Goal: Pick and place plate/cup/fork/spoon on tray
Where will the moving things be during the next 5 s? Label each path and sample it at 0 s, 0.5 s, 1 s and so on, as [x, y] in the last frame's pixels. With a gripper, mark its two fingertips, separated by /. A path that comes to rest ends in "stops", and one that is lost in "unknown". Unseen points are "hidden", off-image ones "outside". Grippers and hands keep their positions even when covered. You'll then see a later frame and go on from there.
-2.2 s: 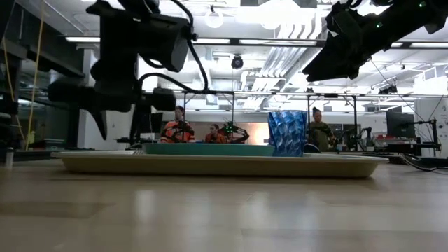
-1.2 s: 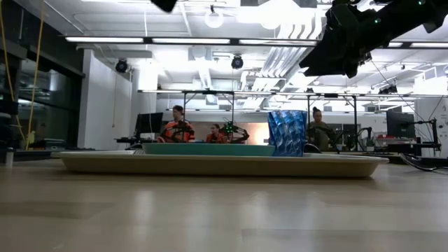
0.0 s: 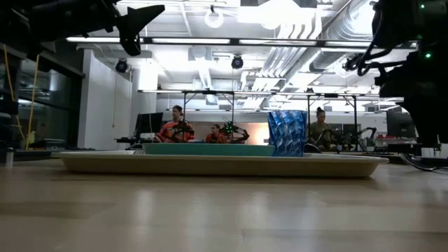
metal spoon: [430, 166] [430, 166] [430, 166] [430, 166] [429, 166] [427, 166] [424, 166] [420, 166] [416, 162] [385, 140] [315, 96]
robot's right gripper: [427, 145]/[444, 142] [445, 170]/outside [439, 175]/outside [424, 141]/[443, 140] [434, 158]/outside [440, 180]/outside [431, 179]/outside [433, 176]/[436, 176] [431, 175]/[432, 175] [408, 144]/[408, 144] [303, 96]/[303, 96]

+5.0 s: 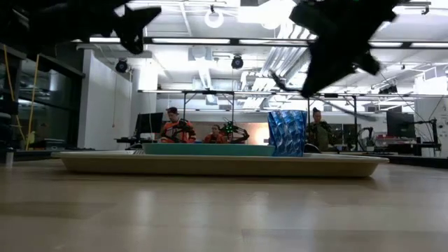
metal spoon: [315, 96] [233, 78] [229, 84] [225, 89] [223, 93] [225, 95] [228, 95] [223, 97] [210, 68] [176, 50] [132, 59]
robot's left gripper: [159, 8]/outside [167, 27]/[156, 13] [191, 52]/[190, 36] [192, 59]/[197, 37] [204, 63]/[209, 39] [211, 69]/[219, 48] [204, 76]/[214, 63] [207, 71]/[207, 71] [198, 61]/[198, 61] [174, 9]/[174, 9] [153, 37]/[153, 37]
robot's right gripper: [303, 96]/[303, 96] [231, 80]/[231, 80] [221, 66]/[221, 66] [223, 78]/[223, 78] [219, 92]/[219, 92] [222, 95]/[222, 95] [226, 93]/[226, 93] [219, 91]/[220, 91] [225, 74]/[238, 74] [249, 30]/[264, 33] [260, 46]/[275, 47]

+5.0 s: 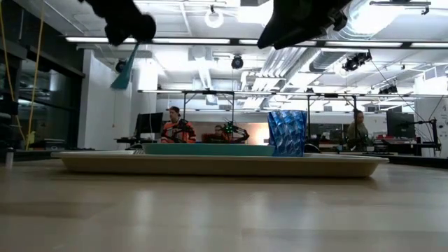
metal spoon: [134, 54] [128, 115] [136, 144] [140, 148] [139, 145] [142, 147] [145, 150] [147, 152] stops
teal plate: [209, 150] [209, 150] [208, 146] [208, 145] [211, 150] [217, 150] [223, 150] [226, 150] stops
robot's left gripper: [154, 33]/[154, 33] [149, 103]/[149, 103] [153, 138]/[153, 138] [159, 140]/[159, 140] [150, 132]/[150, 132] [158, 145]/[158, 145] [167, 148]/[167, 148] [165, 147]/[165, 147] [159, 151]/[159, 151] [172, 152]/[172, 152] [164, 155]/[164, 155]

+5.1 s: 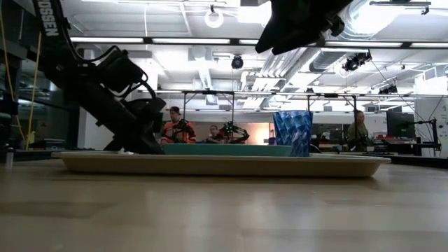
robot's left gripper: [161, 156]/[161, 156] [162, 155]/[162, 155] [160, 156]/[165, 152] [159, 138]/[165, 132] [170, 83]/[174, 76] [160, 15]/[157, 4] outside outside outside outside outside
robot's right gripper: [258, 50]/[273, 52] [257, 54]/[272, 56] [257, 54]/[272, 56] [257, 54]/[272, 56] [257, 54]/[272, 56] [257, 54]/[272, 56] [257, 53]/[272, 55] [273, 23]/[286, 27] [288, 9]/[299, 16] stops

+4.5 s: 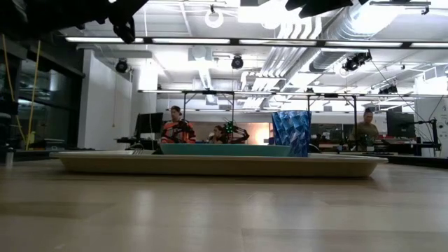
robot's left gripper: outside outside [102, 16]/[102, 16] [104, 32]/[104, 32] [104, 34]/[104, 34] [104, 44]/[104, 44] stops
robot's right gripper: [288, 9]/[299, 17] [290, 12]/[300, 18] outside/[336, 3] [371, 41]/[371, 41] [304, 13]/[304, 13] [334, 3]/[334, 3] [352, 36]/[352, 36] [356, 51]/[356, 51] [361, 90]/[361, 90] stops

